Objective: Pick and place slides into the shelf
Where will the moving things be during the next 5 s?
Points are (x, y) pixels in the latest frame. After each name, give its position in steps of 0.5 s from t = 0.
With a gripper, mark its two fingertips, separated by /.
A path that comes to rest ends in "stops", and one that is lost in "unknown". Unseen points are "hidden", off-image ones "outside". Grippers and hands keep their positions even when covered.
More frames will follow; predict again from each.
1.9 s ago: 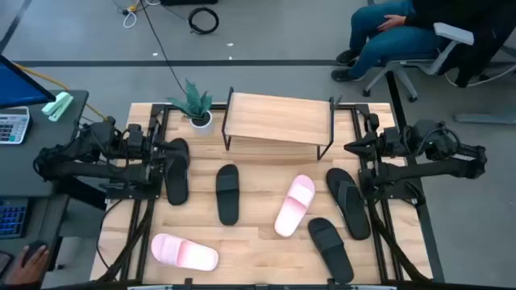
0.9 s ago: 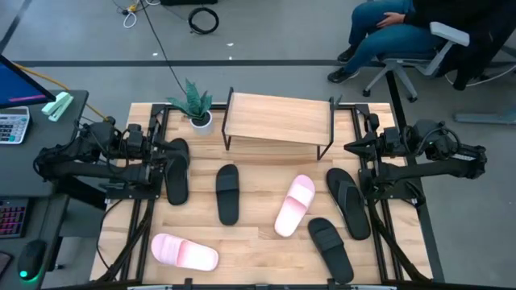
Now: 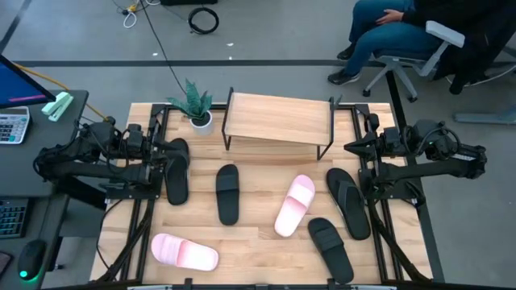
robot's left gripper: (183, 149)/(182, 154) (183, 149)/(182, 155) (183, 149)/(182, 154) (182, 148)/(181, 153) (196, 153)/(195, 157) (219, 166)/(218, 170) (221, 174)/(221, 177) (224, 193)/(223, 195) (229, 185)/(229, 190) (235, 183)/(233, 192) (230, 170)/(230, 178)
robot's right gripper: (343, 148)/(343, 146) (343, 148)/(343, 146) (343, 148)/(343, 146) (343, 148)/(343, 146) (343, 148)/(343, 146) (343, 148)/(343, 146) (340, 141)/(340, 140) (311, 149)/(311, 147) (292, 159)/(292, 158) (291, 162)/(291, 159) (288, 166)/(288, 159)

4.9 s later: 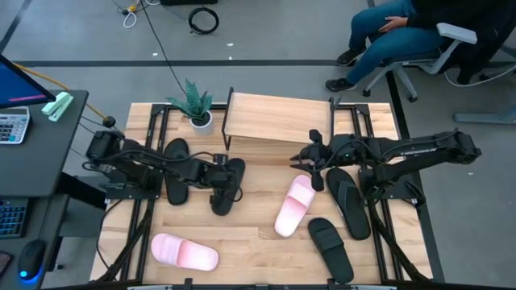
black slide sandal: (228, 186) (229, 176) (230, 180) (233, 173) (237, 133) (237, 112) (246, 109) (243, 106) (240, 108) (237, 110) (235, 112)
robot's left gripper: (230, 174)/(229, 183) (229, 162)/(230, 169) (230, 175)/(230, 176) (233, 155)/(233, 155) (242, 108)/(242, 108) (239, 98)/(240, 98) (243, 95)/(243, 95) (238, 93)/(239, 93) (230, 89)/(231, 93) (230, 87)/(233, 96) (232, 87)/(234, 99)

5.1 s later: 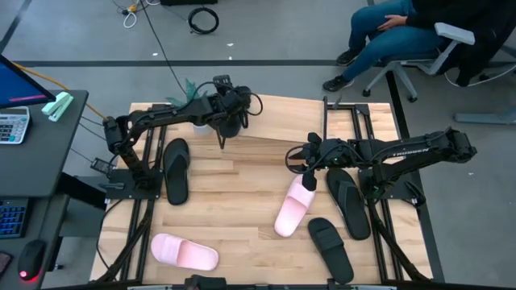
black slide sandal: (331, 251) (331, 251) (331, 251) (331, 251) (331, 251) (331, 251) (331, 251) (331, 248) (330, 245) (329, 243) (307, 225)
robot's left gripper: (229, 86)/(232, 98) (227, 86)/(229, 98) (227, 89)/(231, 102) (232, 94)/(235, 105) (242, 110)/(244, 119) (237, 103)/(239, 113) (232, 98)/(236, 107) (232, 97)/(236, 106) (232, 97)/(236, 106) (232, 97)/(236, 106) (226, 94)/(228, 101)
robot's right gripper: (287, 167)/(288, 159) (287, 167)/(288, 159) (287, 167)/(288, 159) (290, 177)/(291, 169) (311, 240)/(310, 233) (304, 249)/(303, 240) (319, 254)/(318, 246) (327, 258)/(326, 250) (327, 243)/(326, 235) (324, 231)/(325, 224) (317, 229)/(317, 228)

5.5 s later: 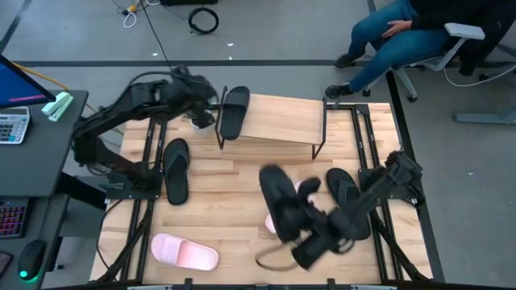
black slide sandal: (281, 203) (273, 170) (266, 137) (260, 110) (259, 106) stops
robot's left gripper: (207, 88)/(209, 94) (193, 85)/(197, 90) (191, 89)/(193, 93) (191, 89)/(193, 93) (191, 89)/(193, 93) (191, 89)/(193, 93) (188, 92)/(191, 95) (188, 92)/(190, 95) (189, 139)/(190, 141) (183, 173)/(184, 175) (175, 178)/(177, 180)
robot's right gripper: (279, 187)/(279, 186) (272, 104)/(272, 104) (260, 94)/(260, 93) (261, 94)/(261, 94) (257, 93)/(257, 92) (249, 97)/(249, 94) (248, 99)/(249, 95) (251, 100)/(252, 95) (266, 143)/(268, 139) (274, 188)/(276, 183) (292, 203)/(294, 199)

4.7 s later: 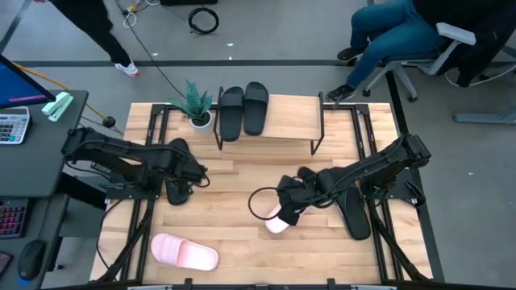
robot's left gripper: (176, 177)/(177, 179) (176, 179)/(177, 181) (180, 179)/(181, 182) (187, 178)/(188, 181) (191, 179)/(192, 182) stops
robot's right gripper: (285, 200)/(287, 195) (293, 203)/(295, 199) (283, 200)/(284, 195) (287, 208)/(290, 202) (274, 213)/(276, 208) (279, 206)/(281, 200) (291, 200)/(294, 195) (292, 202)/(295, 198) (300, 200)/(303, 196) (304, 196)/(304, 195) (285, 196)/(285, 195)

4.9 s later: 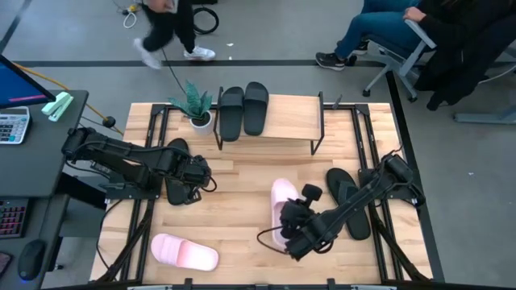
pink slide sandal: (285, 213) (289, 156) (304, 124) (309, 112) stops
robot's left gripper: (195, 180)/(195, 182) (195, 180)/(196, 182) (195, 180)/(196, 182) (196, 180)/(196, 182) (196, 180)/(197, 182) (197, 180)/(197, 182) (201, 181)/(201, 183) (203, 181)/(203, 183) (195, 203)/(195, 204) (188, 213)/(188, 214) (178, 236)/(182, 238)
robot's right gripper: (290, 199)/(290, 199) (284, 154)/(284, 154) (317, 107)/(317, 107) (311, 103)/(311, 103) (306, 99)/(306, 98) (308, 99)/(308, 98) (308, 103)/(309, 98) (302, 118)/(304, 113) (275, 205)/(274, 199) (266, 214)/(264, 208) (266, 195)/(264, 190)

